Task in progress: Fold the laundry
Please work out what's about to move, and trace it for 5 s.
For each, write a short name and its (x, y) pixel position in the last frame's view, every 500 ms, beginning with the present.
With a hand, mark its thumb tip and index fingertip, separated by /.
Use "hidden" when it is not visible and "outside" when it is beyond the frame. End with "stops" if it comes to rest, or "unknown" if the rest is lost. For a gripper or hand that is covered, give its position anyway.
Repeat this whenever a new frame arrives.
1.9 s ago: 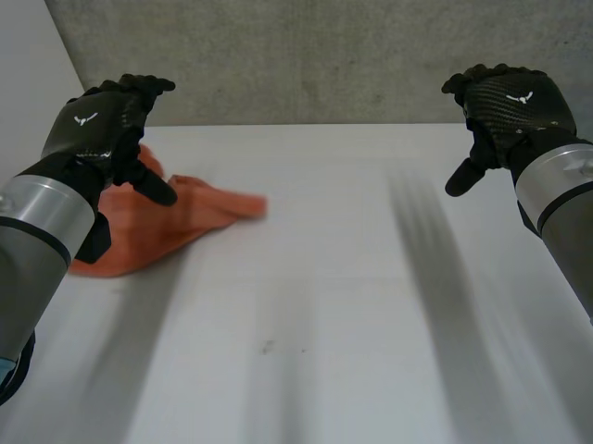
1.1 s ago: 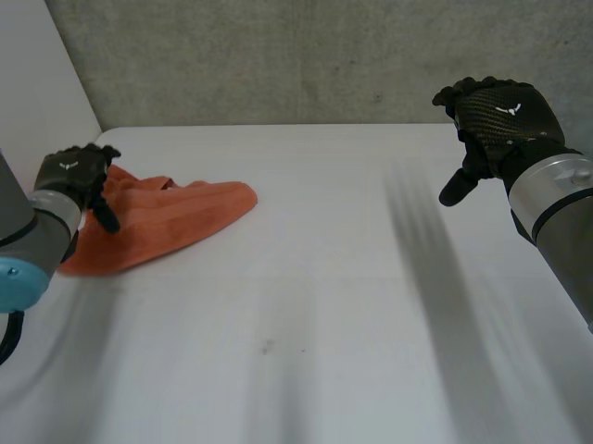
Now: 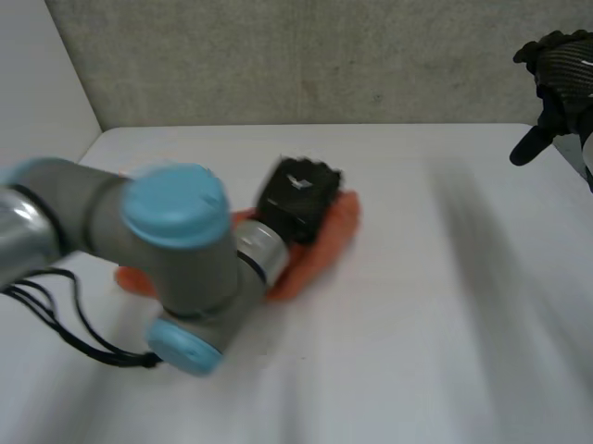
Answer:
orange towel: (243, 245) (301, 270) (297, 270) (298, 269) (306, 263) (380, 179) (448, 150) (439, 170) (398, 176) (354, 199) (328, 206)
left hand: (310, 240)/(339, 180) (241, 219)/(267, 128) (237, 278)/(264, 207) (237, 268)/(258, 222) (200, 250)/(214, 225) (130, 107)/(137, 91) (176, 154)/(185, 96) (220, 233)/(231, 162) (210, 209)/(217, 166) (199, 184)/(205, 164) (202, 160)/(211, 136)
right hand: (515, 161)/(516, 59) (443, 242)/(420, 154) (381, 343)/(350, 269) (385, 327)/(357, 268) (450, 280)/(432, 242) outside (515, 35)/(501, 22) (514, 30)/(501, 17) (513, 22)/(501, 7) (506, 64)/(496, 37) (484, 125)/(475, 97)

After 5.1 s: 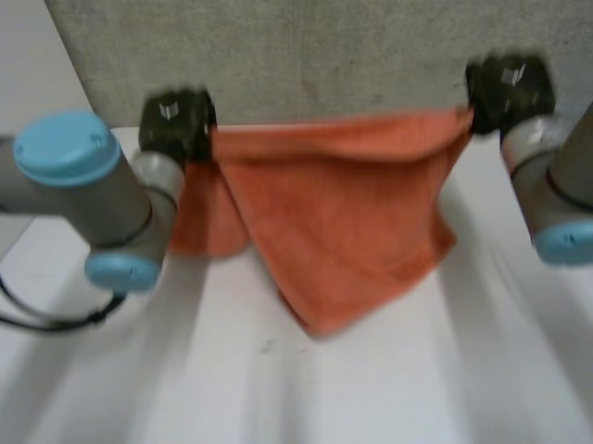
orange towel: (324, 203) (264, 109) (290, 155) (317, 200) (334, 229) (335, 229) (337, 229) (327, 259) (317, 268) (312, 250) (307, 232)
left hand: (203, 155)/(212, 130) (159, 143)/(170, 113) (154, 195)/(168, 159) (148, 246)/(167, 205) (148, 286)/(171, 244) (160, 269)/(181, 232) (164, 259)/(183, 230) (126, 276)/(148, 251) (108, 285)/(129, 260) (120, 275)/(137, 251) (133, 266)/(146, 241)
right hand: (480, 128)/(471, 103) (454, 123)/(441, 92) (483, 160)/(473, 132) (512, 197)/(504, 173) (528, 224)/(522, 202) (524, 230)/(517, 208) (523, 230)/(516, 208) (535, 275)/(521, 255) (532, 294)/(514, 275) (512, 278)/(495, 257) (492, 261)/(477, 239)

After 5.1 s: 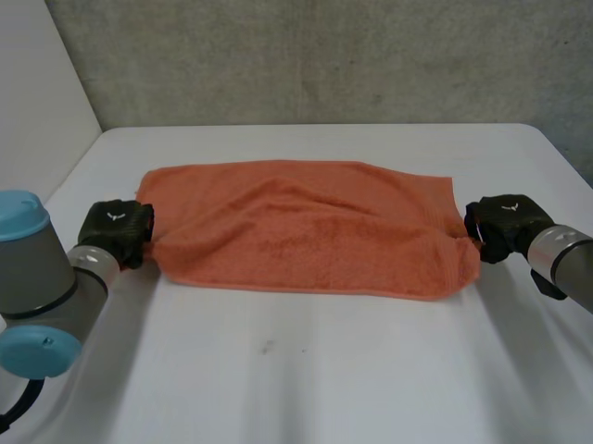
orange towel: (306, 228) (305, 228) (304, 228) (302, 227) (299, 235) (301, 261) (306, 57) (304, 195) (302, 208) (300, 220) (298, 228)
left hand: (135, 264)/(147, 239) (134, 264)/(146, 238) (132, 264)/(144, 238) (127, 268)/(140, 243) (114, 281)/(129, 258) (99, 299)/(118, 278) outside (131, 218)/(138, 196) (122, 251)/(136, 223) (114, 284)/(133, 249) (109, 302)/(132, 266)
right hand: (488, 258)/(473, 236) (489, 282)/(460, 247) (489, 307)/(446, 258) (504, 282)/(471, 244) (529, 243)/(515, 219) (537, 279)/(518, 254) outside (491, 203)/(482, 180) (502, 219)/(494, 199) (512, 235)/(506, 217) (519, 245)/(513, 228)

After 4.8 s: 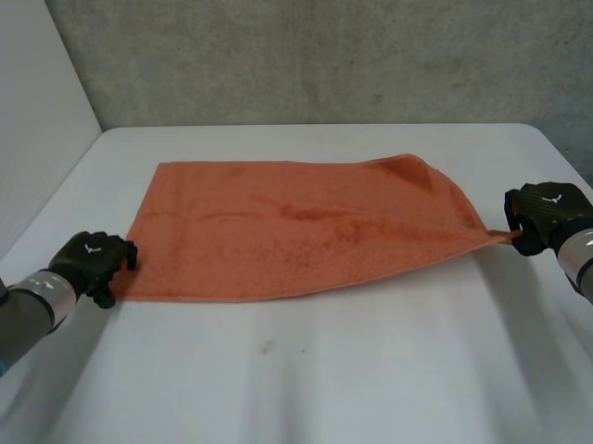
orange towel: (298, 228) (298, 228) (298, 228) (301, 214) (309, 266) (314, 262) (319, 239) (318, 235) (318, 236) (318, 236) (401, 254)
left hand: (108, 303)/(132, 265) (111, 301)/(132, 267) (113, 290)/(132, 265) (95, 270)/(112, 247) (73, 308)/(91, 288) (98, 274)/(115, 252) (134, 219)/(149, 192) (140, 187)/(159, 123) (150, 223)/(161, 139) (159, 242)/(168, 155) (161, 246)/(170, 159)
right hand: (519, 245)/(513, 228) (518, 246)/(513, 228) (516, 249)/(511, 230) (518, 249)/(513, 231) (554, 324)/(537, 307) (541, 290)/(524, 266) (513, 224)/(500, 191) (519, 175)/(518, 106) (514, 250)/(504, 198) (508, 275)/(496, 243) outside

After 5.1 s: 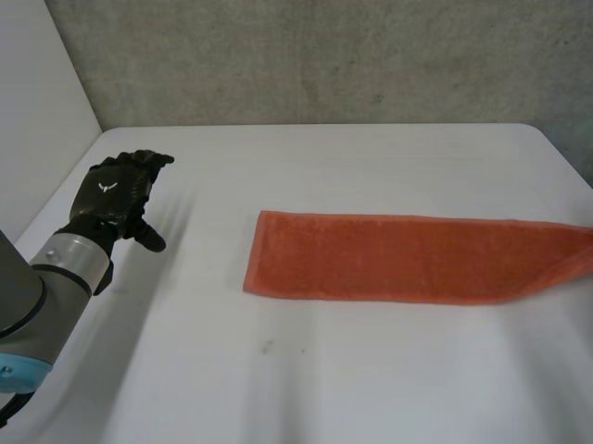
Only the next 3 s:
orange towel: (422, 258) (347, 255) (342, 258) (339, 259) (332, 260) (320, 262) (313, 263)
left hand: (161, 247)/(170, 159) (160, 247)/(170, 159) (231, 250)/(253, 162) (261, 248)/(285, 160) (265, 247)/(287, 160) (270, 249)/(291, 163) (273, 250)/(293, 165)
right hand: outside (301, 273)/(261, 228) (402, 297)/(375, 236) (444, 294)/(431, 253) (416, 275)/(405, 238) (367, 259)/(349, 197) (338, 250)/(315, 173)

